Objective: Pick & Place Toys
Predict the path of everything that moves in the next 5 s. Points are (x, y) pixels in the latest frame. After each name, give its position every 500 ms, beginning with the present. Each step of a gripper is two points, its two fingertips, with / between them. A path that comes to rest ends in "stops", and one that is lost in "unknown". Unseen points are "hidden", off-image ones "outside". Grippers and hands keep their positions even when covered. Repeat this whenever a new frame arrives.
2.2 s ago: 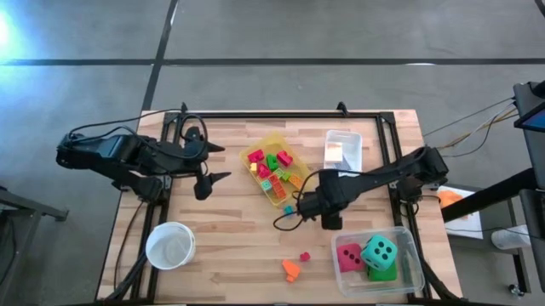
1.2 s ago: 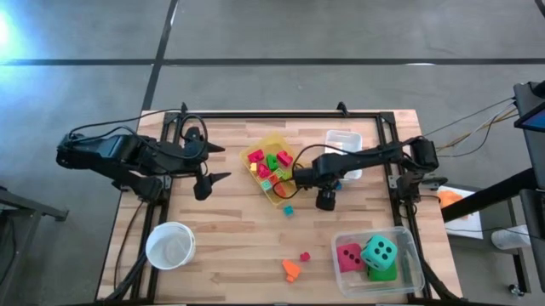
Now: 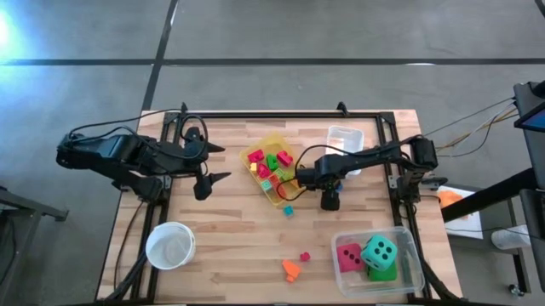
blue block: (337, 187) hidden hidden (332, 200) hidden hidden hidden hidden (297, 184) (295, 186) hidden
robot's right gripper: (331, 194)/(331, 183) (333, 197)/(332, 185) (335, 194)/(334, 188) (331, 201)/(331, 195) (315, 211)/(315, 204) (294, 194)/(293, 187) (286, 185)/(286, 179) (288, 188)/(288, 182) (292, 190)/(292, 184) (291, 192)/(291, 186) (290, 197)/(291, 180)

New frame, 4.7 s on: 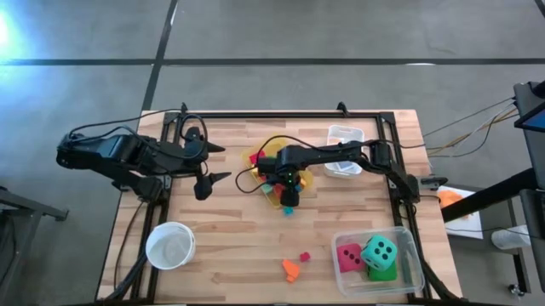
robot's right gripper: (290, 195)/(291, 183) (289, 197)/(292, 180) (284, 206)/(297, 191) (281, 222)/(297, 210) (279, 221)/(294, 209) (283, 217)/(297, 206) (286, 213)/(291, 209) (285, 218)/(290, 213) (282, 230)/(287, 225) (289, 228)/(294, 222) (285, 193)/(290, 186)

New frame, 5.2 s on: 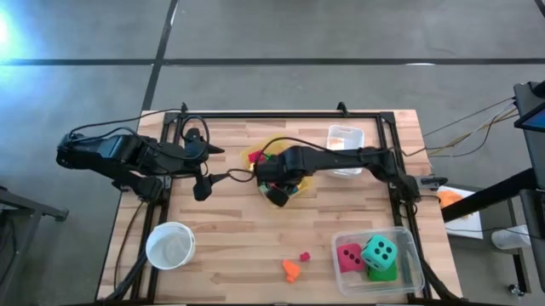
robot's right gripper: (287, 183)/(291, 177) (281, 186)/(284, 181) (286, 187)/(289, 182) (284, 188)/(288, 183) (284, 190)/(289, 181) (282, 194)/(291, 178) (282, 204)/(290, 186) (290, 251)/(292, 228) (306, 275)/(301, 251) (304, 273)/(301, 249) (311, 269)/(306, 246)

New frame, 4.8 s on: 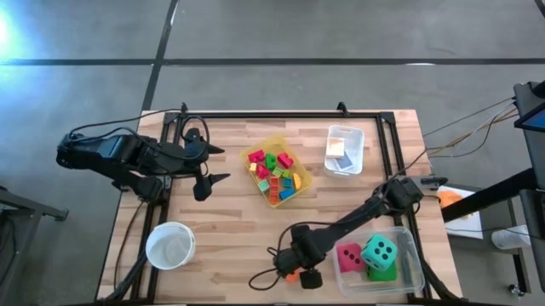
robot's right gripper: (306, 272)/(301, 249) (312, 267)/(306, 245) (307, 265)/(303, 249) (308, 258)/(306, 253) (307, 249)/(305, 244) (290, 227)/(289, 221) (285, 193)/(285, 188) (284, 175)/(284, 170) (281, 166)/(283, 163) (289, 174)/(292, 171) (288, 178)/(291, 175)

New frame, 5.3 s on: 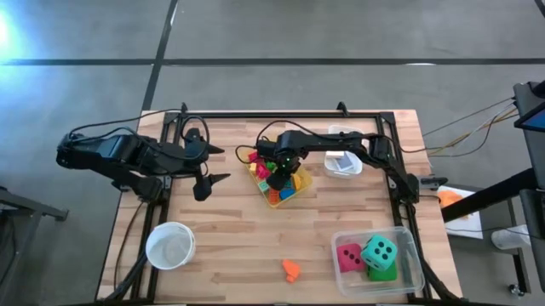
robot's right gripper: (286, 178)/(289, 175) (284, 182)/(291, 173) (284, 183)/(293, 172) (283, 197)/(291, 184) (282, 225)/(294, 212) (289, 254)/(301, 241) (285, 270)/(295, 255) (284, 273)/(294, 259) (280, 276)/(290, 262) (285, 275)/(294, 260) (289, 273)/(299, 259)

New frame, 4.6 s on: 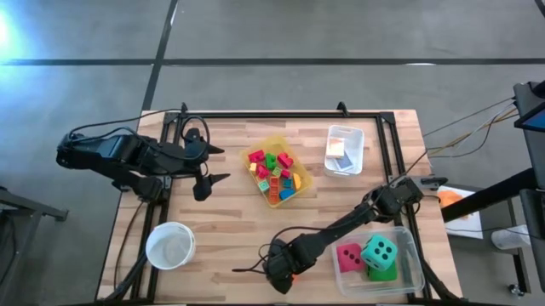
orange curved block: (291, 270) (292, 270) (292, 269) (293, 255) (294, 241) (288, 207) (282, 173) (280, 162) (282, 166) stops
robot's right gripper: (285, 274)/(295, 260) (290, 273)/(299, 259) (292, 269)/(296, 262) (291, 266)/(296, 258) (291, 239)/(296, 231) (282, 202)/(287, 195) (278, 168)/(282, 162) (274, 164)/(279, 159) (277, 166)/(282, 161) (276, 166)/(282, 161) (273, 169)/(284, 160)

